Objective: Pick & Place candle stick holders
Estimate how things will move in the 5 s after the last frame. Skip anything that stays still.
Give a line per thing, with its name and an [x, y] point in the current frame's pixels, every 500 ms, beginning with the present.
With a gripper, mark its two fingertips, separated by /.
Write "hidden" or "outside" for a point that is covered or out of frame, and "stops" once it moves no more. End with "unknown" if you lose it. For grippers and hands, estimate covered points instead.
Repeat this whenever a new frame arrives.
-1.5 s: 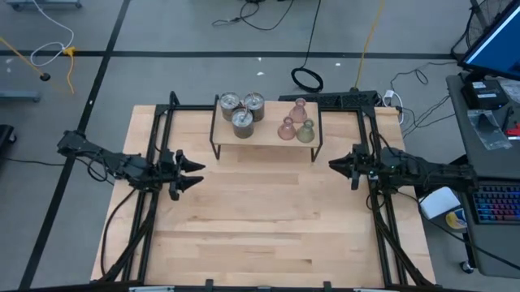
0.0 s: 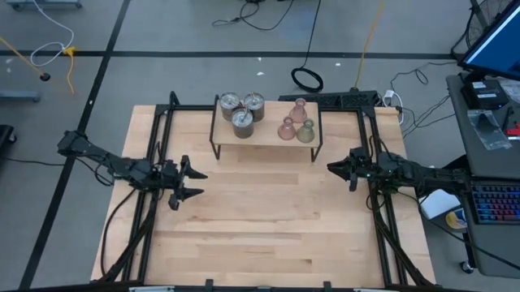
robot's left gripper: [208, 178]/[205, 192] [209, 179]/[206, 193] [211, 174]/[208, 186] [211, 172]/[208, 185] [204, 168]/[202, 181] stops

